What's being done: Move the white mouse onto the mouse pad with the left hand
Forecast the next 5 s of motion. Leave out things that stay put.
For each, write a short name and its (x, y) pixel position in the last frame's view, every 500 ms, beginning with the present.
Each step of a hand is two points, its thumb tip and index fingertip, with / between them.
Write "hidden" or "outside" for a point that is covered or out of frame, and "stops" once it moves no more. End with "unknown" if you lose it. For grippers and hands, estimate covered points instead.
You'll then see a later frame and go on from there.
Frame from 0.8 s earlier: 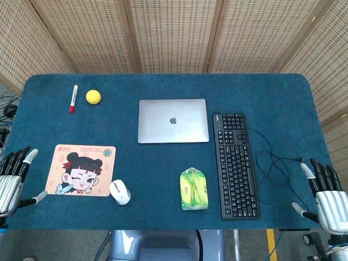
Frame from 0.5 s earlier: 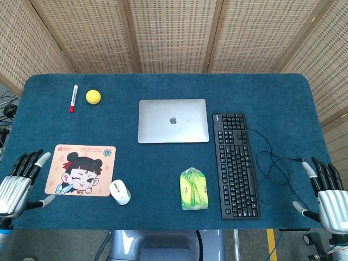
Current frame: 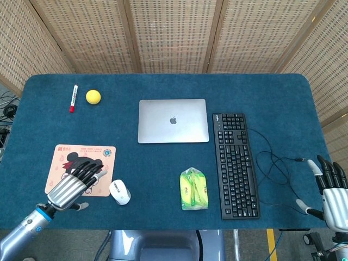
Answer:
white computer mouse: (120, 192) (120, 192) (120, 192) (119, 190) (110, 184) (96, 181) (87, 173) (83, 169) stops
left robot hand: (88, 204)/(106, 172) (101, 204)/(125, 178) (111, 203)/(133, 185) (115, 200)/(132, 186) (104, 193)/(122, 182) (89, 189)/(108, 183) (82, 183)/(98, 177) (78, 180)/(94, 174) (81, 181)/(99, 174) (80, 170)/(101, 154) (77, 152)/(97, 125)
right robot hand: (297, 201)/(309, 160) (300, 199)/(313, 159) (302, 197)/(316, 158) (305, 196)/(320, 157) (309, 194)/(324, 155) (313, 190)/(328, 152) (315, 188)/(330, 151) (316, 188)/(332, 151) (317, 188)/(333, 151) (313, 189)/(328, 152) (308, 190)/(321, 152)

